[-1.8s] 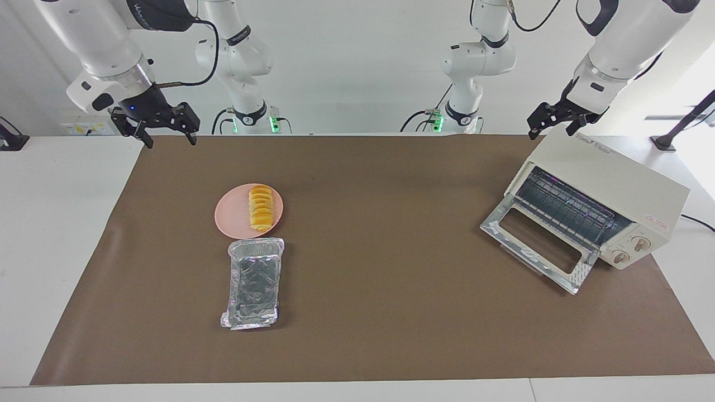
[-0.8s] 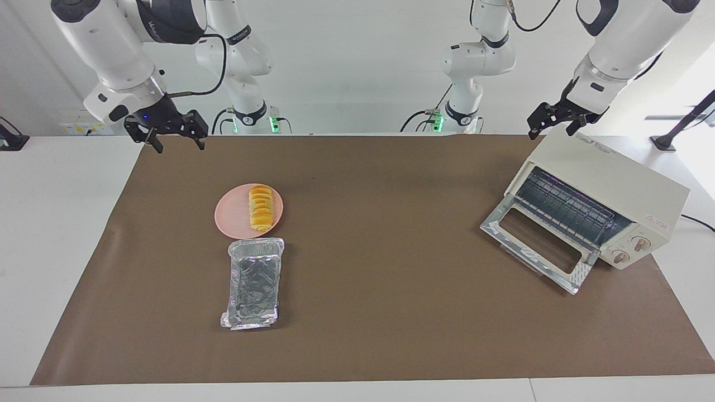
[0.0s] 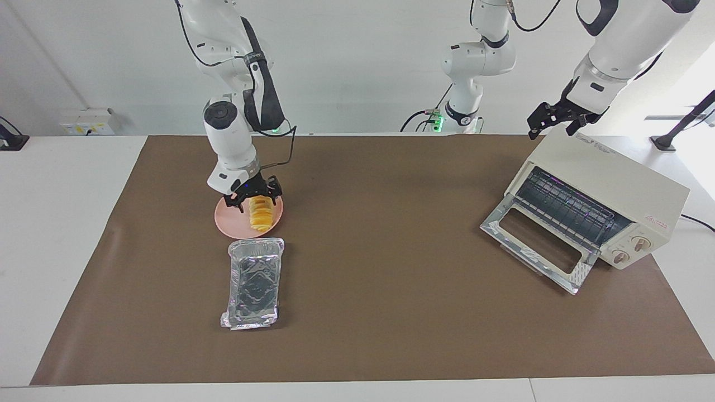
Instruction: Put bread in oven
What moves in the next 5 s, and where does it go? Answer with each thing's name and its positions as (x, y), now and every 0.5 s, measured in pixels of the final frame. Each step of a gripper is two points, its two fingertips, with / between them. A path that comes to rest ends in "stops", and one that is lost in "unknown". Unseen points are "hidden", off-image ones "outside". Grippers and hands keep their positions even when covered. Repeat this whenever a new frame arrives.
yellow ridged bread: (261, 208) (261, 208) (263, 209) (250, 210) (249, 252) (253, 283) (252, 282) (256, 280) (256, 280) (253, 276) (280, 249)
aluminium foil tray: (254, 284) (254, 284) (254, 284) (254, 284) (254, 284) (254, 284) (253, 284) (252, 284) (250, 285) (247, 281) (276, 253)
robot's right gripper: (243, 210)/(273, 203) (251, 219)/(276, 213) (260, 218)/(266, 217) (243, 219)/(247, 218) (237, 267)/(242, 265) (250, 292)/(254, 290) (238, 288)/(259, 282) (207, 289)/(244, 282) (209, 299)/(237, 292) (223, 297)/(224, 296) (236, 275)/(237, 274)

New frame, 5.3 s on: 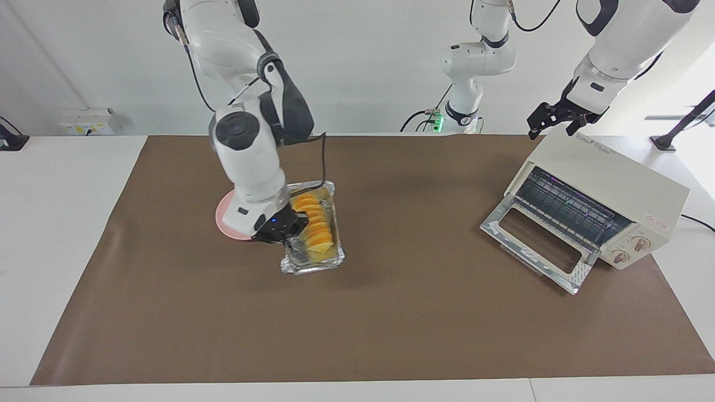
yellow ridged bread: (314, 224) (393, 210) (398, 227) (397, 228) (397, 228) (397, 228) (397, 228) (397, 228) (402, 231) (435, 237) (501, 226)
aluminium foil tray: (311, 228) (392, 212) (397, 229) (395, 230) (395, 230) (395, 230) (395, 230) (396, 231) (403, 234) (439, 239) (510, 230)
robot's left gripper: (534, 137)/(569, 132) (534, 137)/(569, 132) (534, 137)/(569, 132) (534, 137)/(569, 132) (461, 153)/(497, 151) (363, 223)/(396, 218) (368, 230)/(386, 227) (362, 224)/(374, 222) (375, 227)/(375, 227) (435, 232)/(435, 232) (520, 227)/(520, 227)
robot's right gripper: (287, 246)/(288, 246) (379, 231)/(379, 231) (375, 242)/(376, 242) (349, 231)/(374, 229) (248, 220)/(286, 216) (181, 195)/(222, 190) (162, 136)/(203, 134) (151, 139)/(190, 137) (145, 143)/(185, 140) stops

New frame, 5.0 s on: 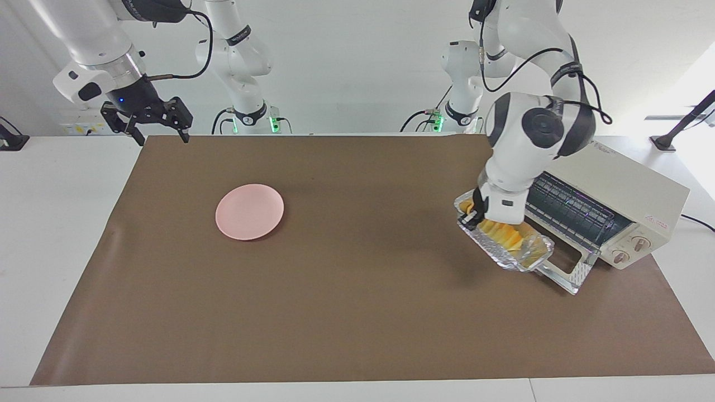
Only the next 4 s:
yellow ridged bread: (495, 228) (559, 210) (563, 205) (564, 203) (561, 210) stops
aluminium foil tray: (504, 231) (569, 214) (572, 209) (572, 208) (569, 213) stops
robot's left gripper: (516, 227)/(516, 227) (543, 217)/(544, 217) (549, 211)/(549, 211) (549, 210)/(550, 210) (556, 220)/(564, 209) (577, 224)/(594, 203) (578, 193)/(605, 178) (569, 131)/(609, 130) (544, 136)/(584, 138)

